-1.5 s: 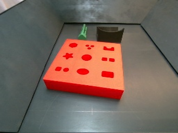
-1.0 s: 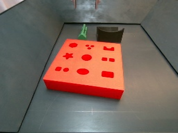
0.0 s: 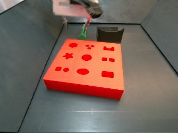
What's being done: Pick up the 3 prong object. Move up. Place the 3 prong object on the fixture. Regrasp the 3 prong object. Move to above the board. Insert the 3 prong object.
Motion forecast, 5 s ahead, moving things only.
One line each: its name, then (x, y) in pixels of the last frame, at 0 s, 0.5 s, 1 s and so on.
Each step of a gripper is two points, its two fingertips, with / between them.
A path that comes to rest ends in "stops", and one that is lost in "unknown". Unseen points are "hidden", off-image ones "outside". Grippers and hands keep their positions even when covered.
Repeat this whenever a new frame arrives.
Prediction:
green three-prong peg: (83, 33) (83, 33) (83, 33) (82, 33) (81, 33) (78, 33) (78, 34) (80, 33) (79, 25) (79, 18) (81, 10)
gripper: (85, 31)/(69, 30) (89, 33)/(73, 32) (87, 38)/(72, 37) (85, 40)/(69, 39) (84, 40)/(69, 39) (80, 39)/(74, 39) (82, 40)/(75, 40) (83, 39)/(76, 38) (82, 31)/(75, 31) (82, 22)/(74, 22) (82, 10)/(73, 10)

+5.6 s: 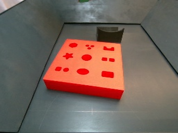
green three-prong peg: (84, 0) (93, 1) (102, 1) (110, 1) (113, 3) (112, 6) (111, 9) (111, 15) (111, 23) (111, 25) (111, 28)
gripper: (89, 1)/(81, 2) outside/(91, 1) outside/(99, 0) (117, 5)/(108, 6) (119, 6)/(110, 6) (119, 6)/(110, 6) (119, 6)/(110, 5) (117, 16)/(109, 16) (117, 23)/(109, 23) (117, 23)/(109, 23) (125, 15)/(105, 15)

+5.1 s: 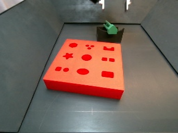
gripper: (126, 12)/(106, 12) outside outside outside outside outside outside outside outside (125, 5)/(106, 4) (123, 20)/(104, 20)

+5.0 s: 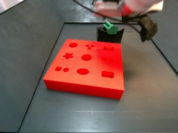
green three-prong peg: (111, 28) (111, 28) (116, 19) (121, 9) (124, 1) hidden hidden (89, 2) (88, 5) (93, 7) (98, 11)
gripper: (123, 20)/(104, 20) (120, 31)/(103, 31) (120, 25)/(112, 26) (126, 12)/(117, 13) outside outside outside outside outside outside outside

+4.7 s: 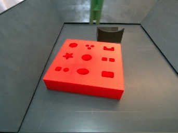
green three-prong peg: (97, 8) (98, 12) (99, 15) (100, 15) (102, 14) (103, 14) (103, 15) (97, 15) (100, 17) (99, 20) (97, 21)
gripper: outside outside outside outside outside outside outside outside (111, 7)/(104, 7) (106, 8)/(99, 9) (106, 9)/(99, 10)

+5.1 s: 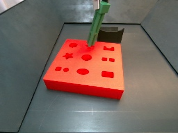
green three-prong peg: (97, 21) (98, 21) (98, 21) (98, 21) (98, 22) (97, 22) (97, 23) (97, 23) (96, 26) (96, 29) (96, 29)
gripper: (106, 9)/(99, 10) (108, 9)/(101, 9) (103, 8)/(97, 9) (108, 7)/(102, 8) (106, 8)/(100, 9) (105, 11)/(99, 12) (105, 11)/(99, 12) (104, 11)/(98, 12) (103, 13)/(97, 14) (103, 17)/(97, 18) (103, 17)/(97, 18)

